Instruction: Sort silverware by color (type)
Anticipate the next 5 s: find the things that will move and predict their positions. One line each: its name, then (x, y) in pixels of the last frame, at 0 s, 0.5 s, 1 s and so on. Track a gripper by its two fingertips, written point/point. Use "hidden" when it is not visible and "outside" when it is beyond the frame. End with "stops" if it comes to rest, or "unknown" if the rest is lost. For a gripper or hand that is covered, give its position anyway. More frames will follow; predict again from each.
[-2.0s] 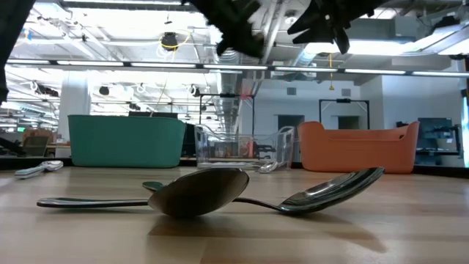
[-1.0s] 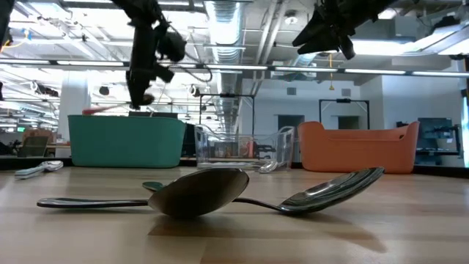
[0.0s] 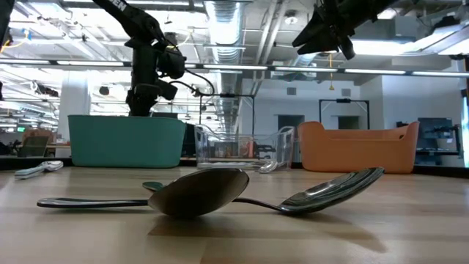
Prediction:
large metal spoon: (196, 192) (196, 192) (196, 192) (196, 192) (196, 192) (196, 192) (196, 192) (199, 192) (204, 191) (208, 191) (213, 191)
robot's left gripper: (140, 130)/(141, 130) (175, 91)/(177, 90) (206, 59)/(204, 51) (210, 60)/(204, 49) (161, 101)/(145, 93) (154, 85)/(132, 70) (187, 63)/(172, 40) (173, 124)/(154, 108) (153, 204)/(128, 205) (163, 233)/(157, 241) (148, 246)/(148, 247)
robot's right gripper: (292, 45)/(297, 53) (292, 46)/(297, 54) (293, 47)/(298, 55) (293, 47)/(298, 55) (294, 50)/(301, 59) (305, 69)/(312, 76) (310, 74)/(318, 80) (315, 77)/(323, 84) stops

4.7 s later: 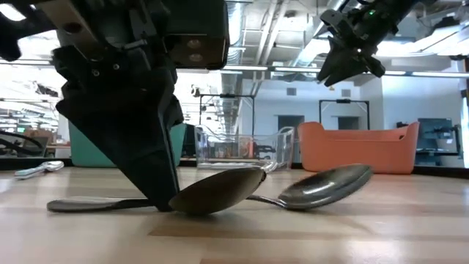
large metal spoon: (224, 195) (233, 190) (243, 185) (243, 183) (236, 183) (235, 184) (226, 189) (218, 194) (234, 196) (255, 196) (264, 180)
large metal spoon: (210, 191) (214, 191) (218, 192) (220, 192) (220, 192) (220, 192) (221, 191) (222, 189) (238, 192) (264, 195) (262, 194)
robot's left gripper: (150, 251)/(148, 253) (168, 216)/(168, 216) (189, 180)/(189, 180) (171, 184)/(171, 184) (169, 180)/(169, 180) (162, 193)/(162, 193) (161, 207)/(159, 208) (150, 222)/(149, 223) (162, 232)/(162, 232) (207, 195)/(207, 195) (216, 167)/(216, 167)
robot's right gripper: (317, 79)/(325, 85) (318, 79)/(325, 85) (320, 81)/(327, 87) (320, 81)/(327, 87) (320, 81)/(327, 87) (320, 81)/(327, 87) (320, 81)/(327, 87) (320, 81)/(327, 87) (323, 82)/(329, 88) (329, 59)/(333, 69) (362, 9)/(360, 28)

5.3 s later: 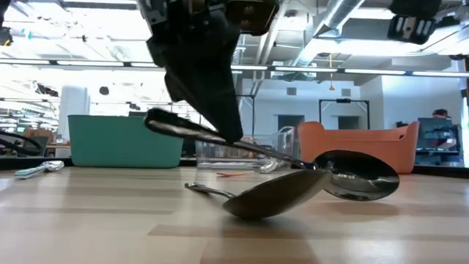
large metal spoon: (278, 157) (279, 158) (280, 159) (278, 159) (285, 158) (285, 158) (286, 158) (289, 153) (303, 125) (312, 88) (302, 48)
robot's left gripper: (238, 132)/(238, 132) (232, 136)/(232, 136) (232, 136)/(232, 136) (231, 136)/(231, 136) (239, 133)/(239, 133) (239, 133)/(239, 133) (239, 133)/(239, 133) (250, 130)/(250, 130) (270, 98)/(270, 98) (279, 5)/outside outside
robot's right gripper: outside/(393, 9) outside/(396, 17) (424, 25)/(405, 50) outside/(443, 86) (421, 83)/(396, 104) (393, 144)/(374, 157) (387, 159)/(370, 169) (363, 181)/(357, 185) (372, 162)/(371, 163) (356, 103)/(356, 104) (323, 74)/(323, 75)

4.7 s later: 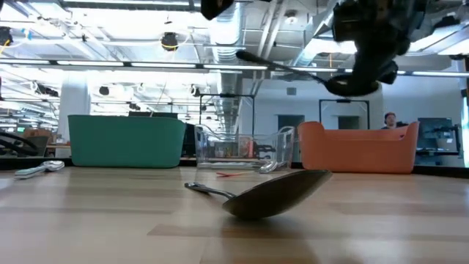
large metal spoon: (313, 76) (295, 29) (278, 11) (267, 12) (266, 13) (264, 15) (295, 48) (326, 82) (352, 123) hidden hidden
robot's left gripper: outside (244, 5)/outside outside outside outside outside outside (218, 29)/(222, 24) (209, 38)/(213, 35) (204, 43)/(208, 40) (203, 43)/(208, 41)
robot's right gripper: (347, 93)/(347, 94) (305, 50)/(305, 51) (284, 24)/(284, 25) (267, 32)/(267, 33) (266, 30)/(266, 31) (266, 31)/(266, 32) (279, 41)/(279, 42) (347, 91)/(347, 91) (377, 123)/(377, 123) (369, 146)/(370, 146) (371, 153)/(375, 152)

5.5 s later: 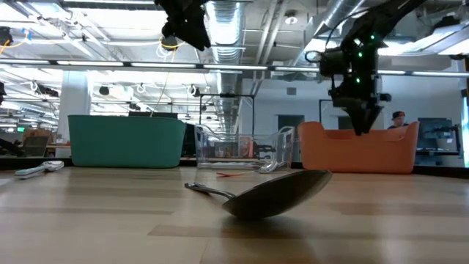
thin red plastic utensil: (234, 175) (234, 175) (234, 175) (234, 175) (233, 174) (231, 174) (229, 173) (229, 165) (216, 130) (199, 87) hidden
robot's left gripper: (204, 51)/(209, 48) (226, 90)/(234, 84) (248, 125)/(258, 120) (248, 156)/(258, 154) (248, 164)/(258, 163) (245, 181)/(255, 182) (249, 183)/(249, 183) (249, 172)/(249, 172) (244, 138)/(244, 138) (218, 86)/(218, 86) (163, 94)/(163, 94)
robot's right gripper: (359, 136)/(366, 134) (361, 115)/(370, 114) (369, 102)/(379, 101) (364, 99)/(374, 99) (363, 97)/(373, 98) (363, 97)/(373, 97) (363, 96)/(373, 97) (363, 96)/(373, 97) (363, 96)/(372, 97) (362, 96)/(371, 97) (357, 96)/(367, 97)

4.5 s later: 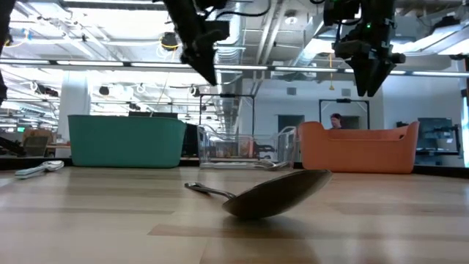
robot's left gripper: (215, 85)/(215, 85) (161, 96)/(161, 96) (137, 131)/(137, 131) (136, 139)/(137, 140) (136, 133)/(138, 134) (166, 97)/(168, 97) (185, 85)/(186, 83) (187, 82)/(188, 80) stops
robot's right gripper: (362, 96)/(371, 97) (357, 96)/(367, 97) (357, 96)/(366, 97) (356, 96)/(365, 97) (354, 96)/(364, 97) (351, 91)/(361, 94) (398, 72)/(407, 79) outside outside outside outside

